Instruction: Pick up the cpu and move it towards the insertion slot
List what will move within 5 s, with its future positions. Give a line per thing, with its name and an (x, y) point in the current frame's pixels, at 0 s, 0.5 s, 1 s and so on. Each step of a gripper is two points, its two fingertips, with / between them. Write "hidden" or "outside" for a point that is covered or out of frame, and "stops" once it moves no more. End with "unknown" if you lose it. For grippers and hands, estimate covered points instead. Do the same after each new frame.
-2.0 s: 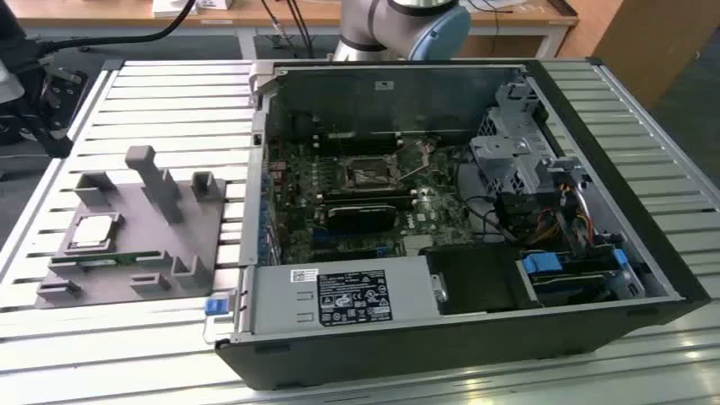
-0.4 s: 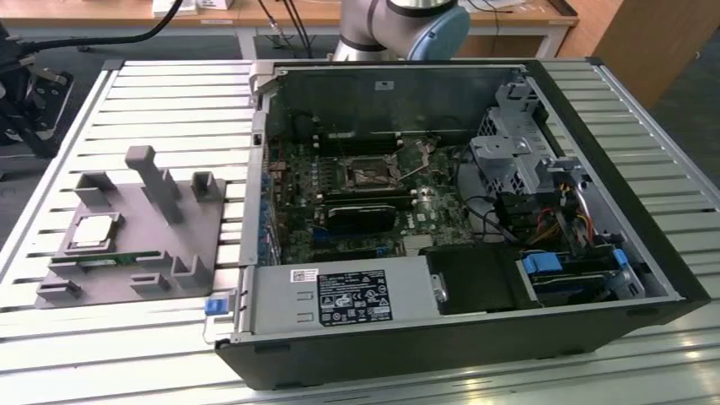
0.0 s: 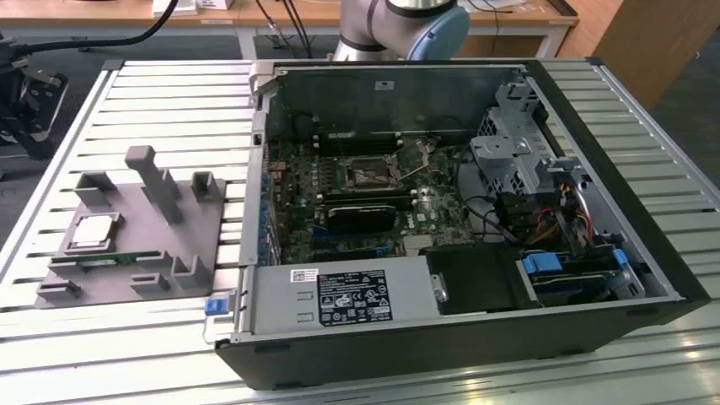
gripper: (48, 154)/(48, 154) (42, 158)/(41, 158) (41, 163)/(37, 163) (54, 168)/(27, 169) (64, 172)/(21, 175) (73, 175)/(16, 180) (77, 181)/(21, 185) (81, 186)/(25, 191) (86, 190)/(28, 196) (91, 195)/(31, 201) (94, 199)/(35, 205)

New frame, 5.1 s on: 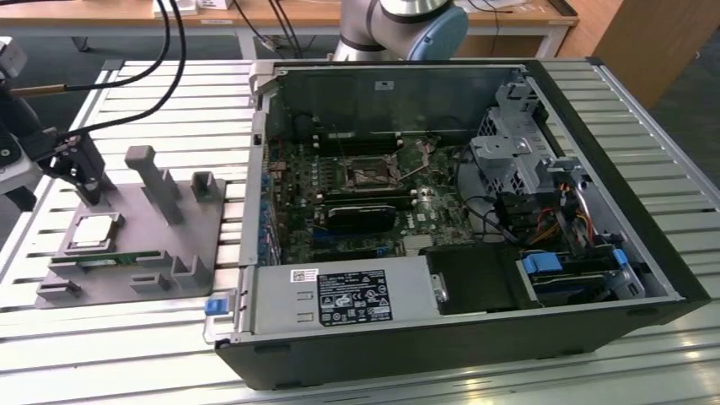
gripper: (95, 200)/(36, 206) (99, 204)/(41, 210) (101, 208)/(44, 214) (104, 212)/(48, 218) (107, 216)/(52, 222) (109, 219)/(54, 225) (111, 221)/(56, 227) (113, 224)/(60, 230) (116, 223)/(63, 229) stops

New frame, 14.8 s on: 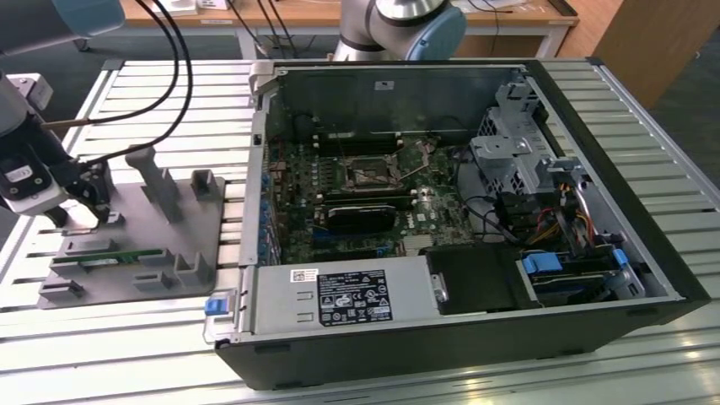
silver square CPU: (80, 217) (79, 216) (78, 215) (77, 214) (76, 212) (75, 211) (73, 209) (72, 208) (70, 205) (68, 203) (66, 201)
gripper: (104, 218)/(68, 222) (103, 217)/(68, 221) (103, 216)/(67, 220) (102, 215)/(66, 219) (101, 214)/(65, 218) (99, 213)/(63, 216) (98, 211)/(62, 215) (97, 210)/(60, 214) (96, 208)/(59, 212) (94, 206)/(57, 210) (92, 203)/(54, 207)

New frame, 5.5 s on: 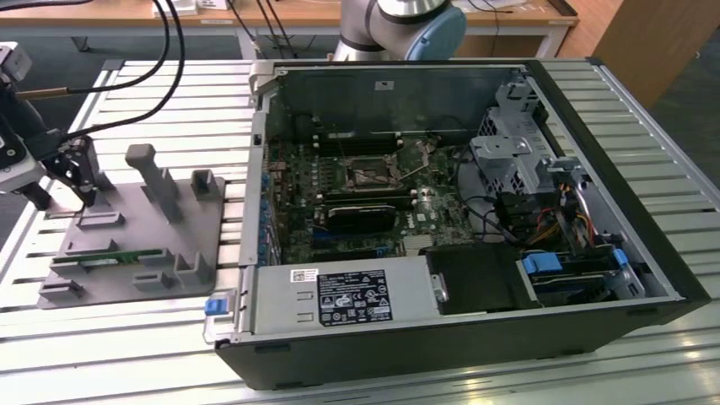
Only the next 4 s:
silver square CPU: (64, 199) (62, 197) (60, 195) (59, 194) (56, 191) (54, 189) (53, 187) stops
gripper: (90, 201)/(52, 205) (88, 199)/(50, 203) (87, 197)/(48, 201) (85, 195)/(46, 199) (83, 193)/(44, 197) (81, 191)/(42, 195) (79, 189)/(39, 193) stops

